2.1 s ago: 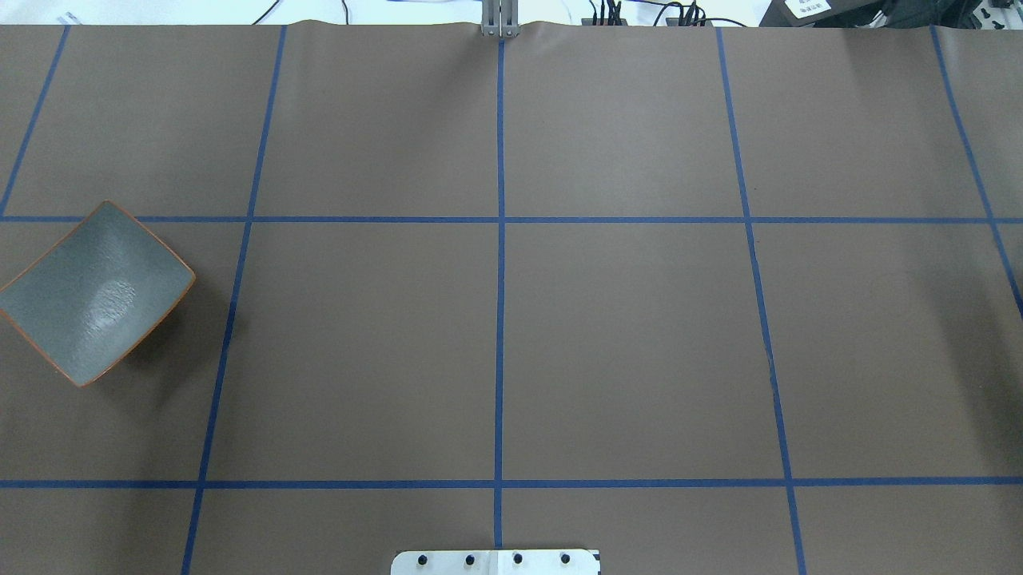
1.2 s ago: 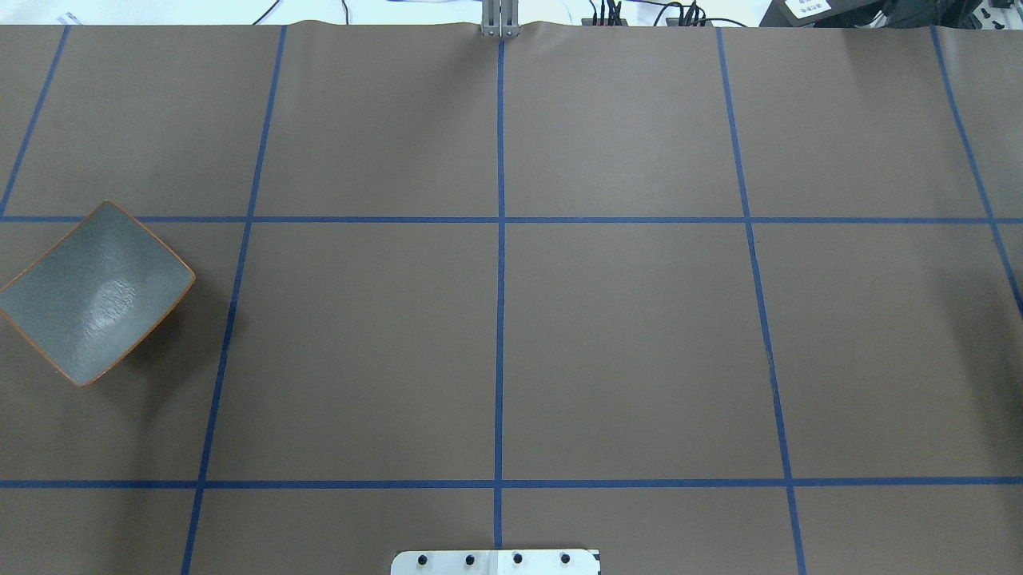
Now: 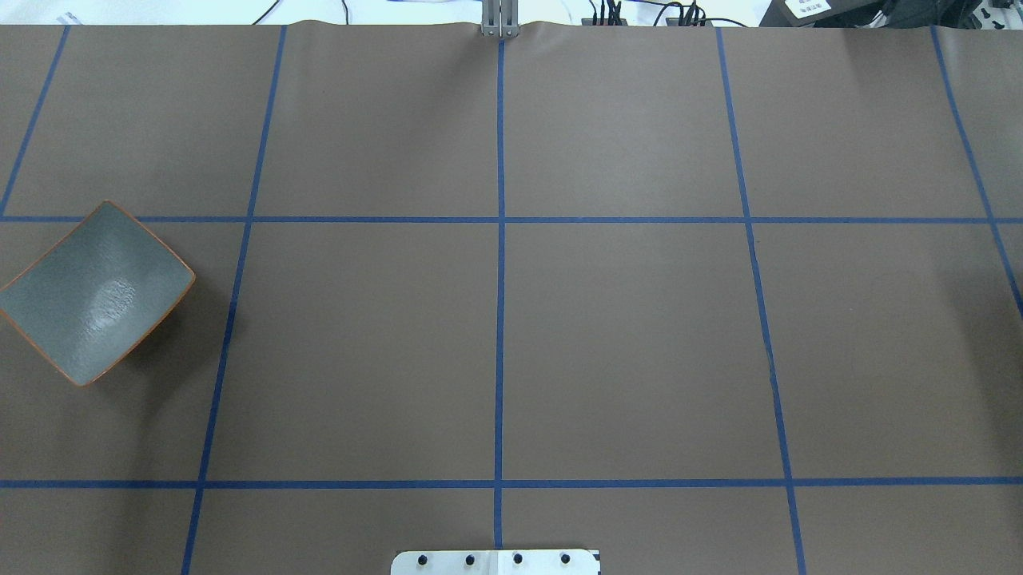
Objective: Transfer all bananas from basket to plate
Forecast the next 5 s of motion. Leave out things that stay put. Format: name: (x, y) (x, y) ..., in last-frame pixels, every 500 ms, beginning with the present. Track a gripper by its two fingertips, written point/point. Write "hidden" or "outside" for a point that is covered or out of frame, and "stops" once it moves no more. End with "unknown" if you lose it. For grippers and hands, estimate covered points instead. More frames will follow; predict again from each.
bright yellow banana: hidden hidden hidden hidden hidden hidden hidden hidden hidden (994, 161) (882, 178)
robot's right gripper: outside outside outside outside outside outside outside outside outside outside (873, 196)/(894, 183)

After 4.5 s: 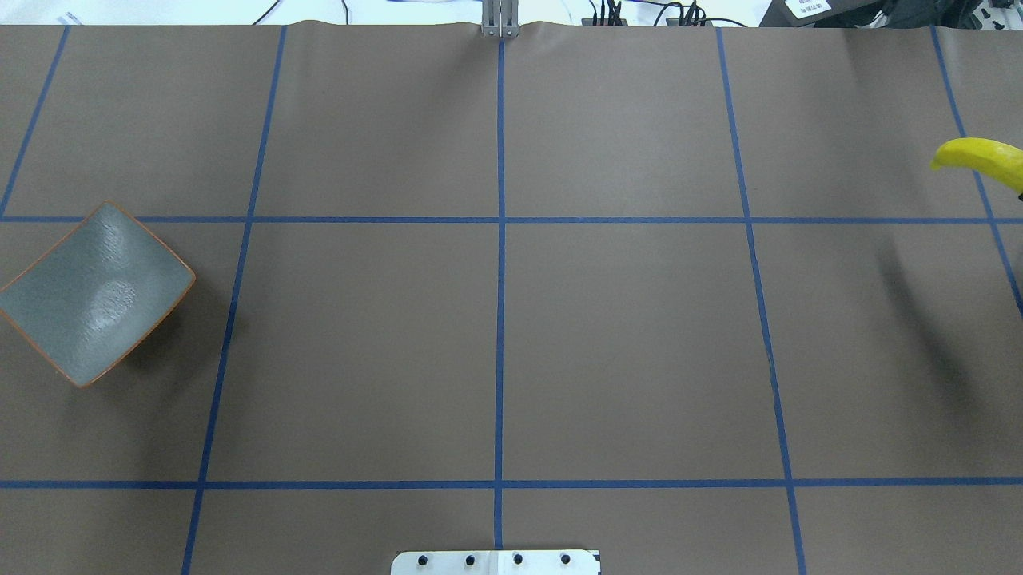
bright yellow banana: (994, 161) (870, 179) (745, 197) (649, 217) (582, 237) (540, 238) (502, 232) (484, 224) (474, 218) stops
robot's left gripper: outside outside/(9, 148) (143, 138)/(199, 107) (279, 168)/(336, 128) (338, 180)/(394, 136) (379, 170)/(429, 120) (411, 173)/(457, 119) (434, 188)/(478, 131) (445, 198)/(488, 143) (456, 196)/(492, 150) (471, 186)/(491, 160)
robot's right gripper: (1021, 201)/outside (858, 197)/(879, 184) (727, 218)/(750, 207) (641, 249)/(665, 237) (575, 265)/(601, 257) (527, 265)/(554, 262) (484, 256)/(511, 260) (465, 248)/(492, 254) (452, 240)/(480, 247) (449, 239)/(477, 245) (440, 236)/(480, 245)

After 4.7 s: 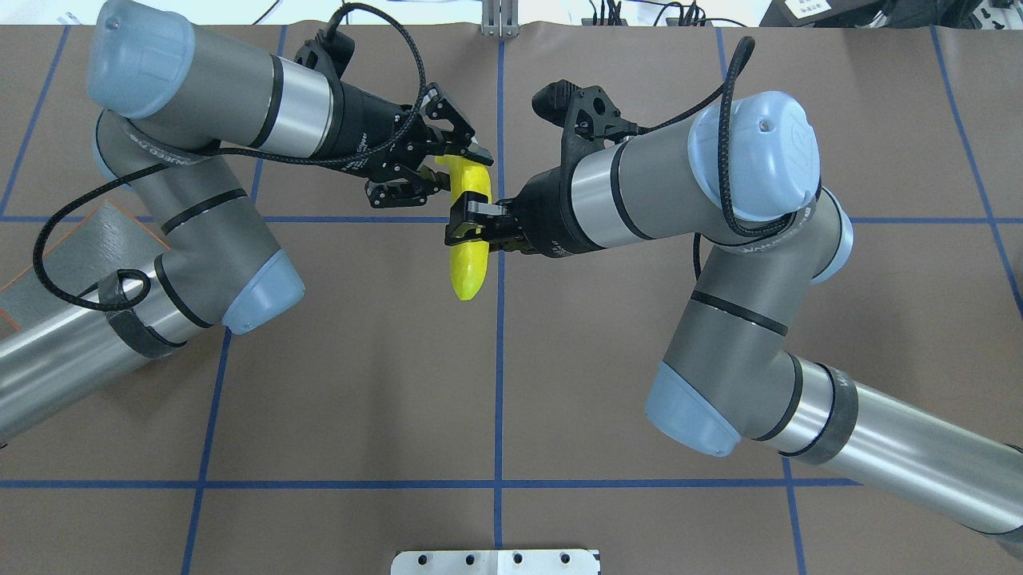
bright yellow banana: (468, 220) (473, 222) (415, 246) (295, 277) (156, 302) (86, 309) (72, 306) (83, 299) (99, 287) stops
robot's left gripper: (465, 190)/(490, 157) (471, 187)/(490, 160) (441, 197)/(460, 172) (303, 234)/(319, 211) (154, 279)/(172, 263) (80, 277)/(104, 264) (74, 276)/(100, 266) (76, 275)/(103, 265) (56, 274)/(114, 252) (30, 244)/(89, 226) outside/(40, 218)
robot's right gripper: (448, 239)/(476, 245) (431, 230)/(492, 244) (474, 237)/(534, 250) (576, 226)/(626, 241) (615, 206)/(664, 222) (621, 204)/(670, 218) (620, 204)/(669, 218) (619, 201)/(668, 215) (621, 195)/(671, 210) (713, 165)/(762, 174) (877, 166)/(930, 163)

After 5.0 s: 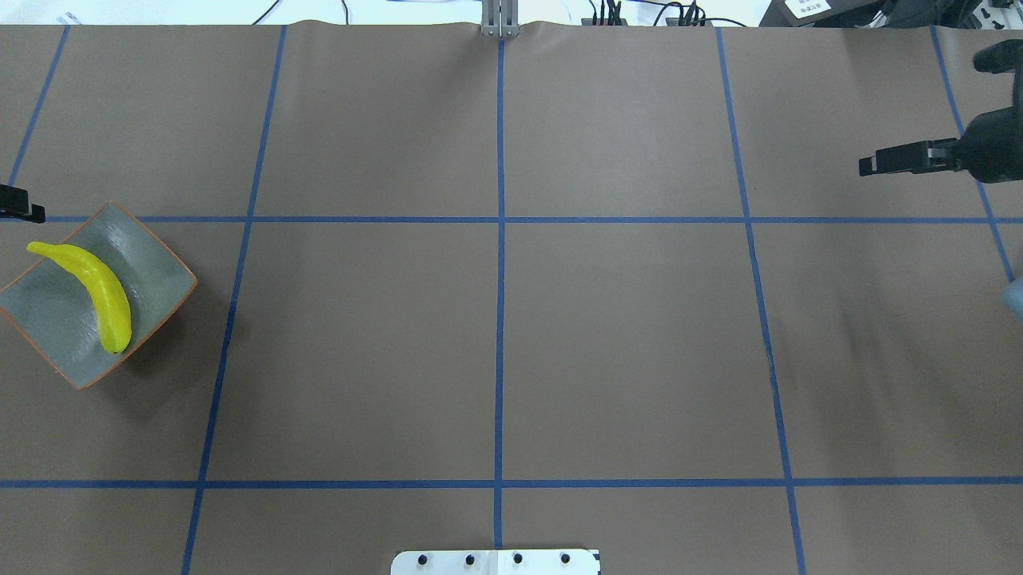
robot's left gripper: outside/(43, 217) outside/(30, 220) outside/(31, 220) outside/(28, 220) outside/(26, 221) outside/(28, 218) outside/(29, 216) outside/(29, 215) outside/(33, 211) outside/(38, 209) outside/(53, 199)
robot's right gripper: (864, 167)/(916, 164) (1010, 159)/outside outside outside outside outside outside outside outside outside outside

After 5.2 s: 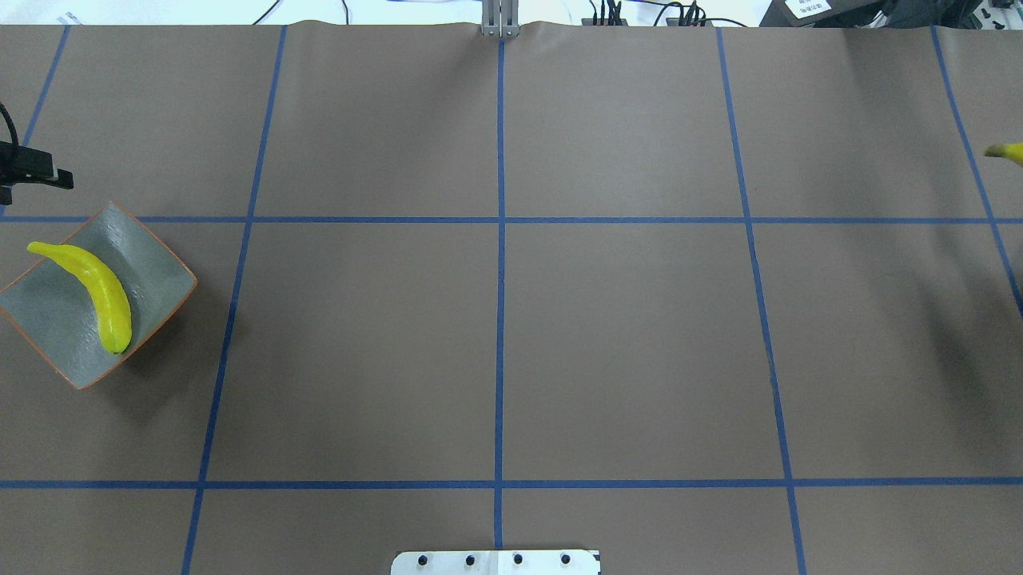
yellow banana with dark tip: (1020, 163) (900, 179) (775, 184) (650, 188) (588, 188) (540, 191) (519, 202) (498, 214) (486, 221) (481, 226) (478, 229)
robot's left gripper: (14, 197)/(70, 183) (81, 158)/(132, 135) (167, 154)/(216, 126) (259, 167)/(308, 137) (324, 201)/(372, 174) (385, 233)/(433, 206) (419, 256)/(468, 232) (441, 274)/(491, 253) (452, 278)/(502, 259) (458, 279)/(504, 260) (464, 279)/(505, 263)
robot's right gripper: outside (880, 164)/(911, 160) (747, 169)/(776, 167) (641, 171)/(669, 174) (578, 162)/(607, 169) (527, 178)/(556, 184) (500, 191)/(529, 196) (484, 197)/(514, 202) (477, 204)/(506, 209) (471, 206)/(501, 212) (469, 207)/(498, 213)

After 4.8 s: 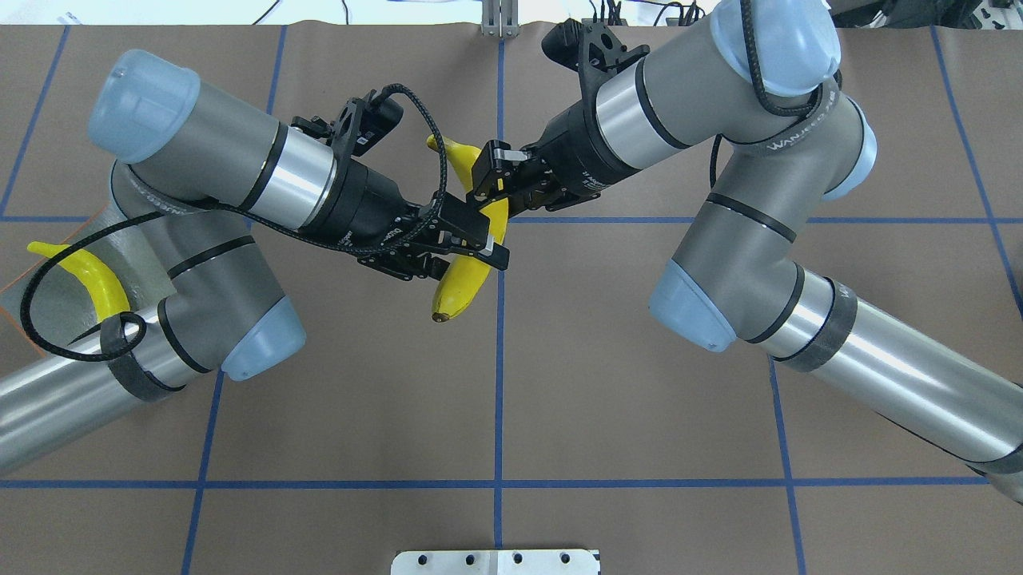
yellow banana with dark tip: (478, 228) (478, 230) (473, 231) (428, 216) (291, 224) (156, 234) (136, 245) (126, 261) (123, 265) (125, 287) (121, 283)
robot's left gripper: (462, 279)/(506, 262) (475, 278)/(501, 268) (473, 279)/(496, 270) (434, 266)/(456, 252) (285, 268)/(304, 249) (176, 274)/(194, 255) (150, 286)/(170, 269) (137, 300)/(159, 284) (133, 304)/(155, 288) (119, 306)/(157, 279) (91, 268)/(139, 227)
robot's right gripper: (469, 207)/(499, 213) (469, 207)/(498, 213) (463, 195)/(526, 208) (522, 178)/(580, 193) (583, 171)/(637, 188) (605, 162)/(658, 180) (625, 159)/(678, 177) stops

